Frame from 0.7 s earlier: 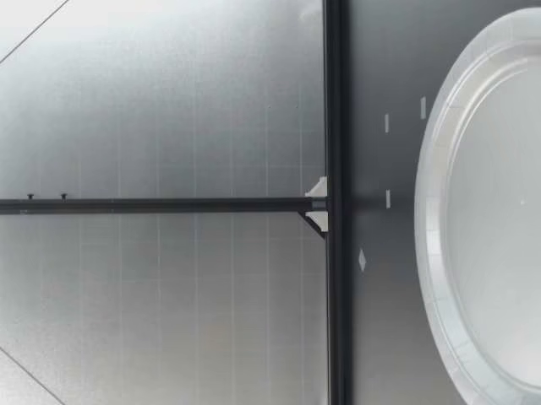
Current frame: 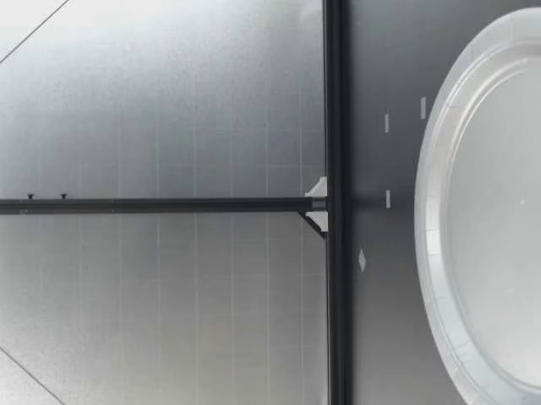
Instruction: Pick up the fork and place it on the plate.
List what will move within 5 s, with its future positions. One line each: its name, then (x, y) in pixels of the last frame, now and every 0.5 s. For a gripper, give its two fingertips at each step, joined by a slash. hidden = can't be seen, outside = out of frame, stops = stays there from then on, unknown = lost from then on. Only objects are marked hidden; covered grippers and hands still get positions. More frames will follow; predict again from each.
white plastic fork: hidden hidden hidden hidden hidden hidden hidden (303, 94) hidden hidden (14, 330)

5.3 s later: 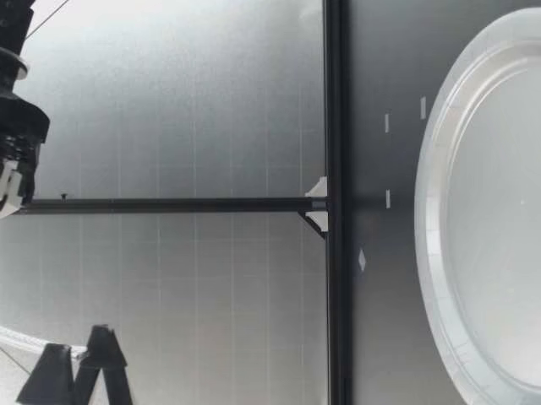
white plastic fork: (10, 337) (10, 341) hidden hidden (315, 375) (421, 380) (485, 381) (484, 377) (484, 373) (482, 368) (482, 367)
right gripper: outside outside (0, 291)/(0, 294) (49, 228)/(66, 232) (109, 163)/(142, 167) (134, 158)/(163, 161) (151, 155)/(179, 157) (155, 156)/(184, 158) (160, 157)/(188, 159) stops
left gripper: (58, 345)/(102, 327) (72, 336)/(90, 330) (35, 377)/(53, 369) outside outside outside outside outside outside outside outside

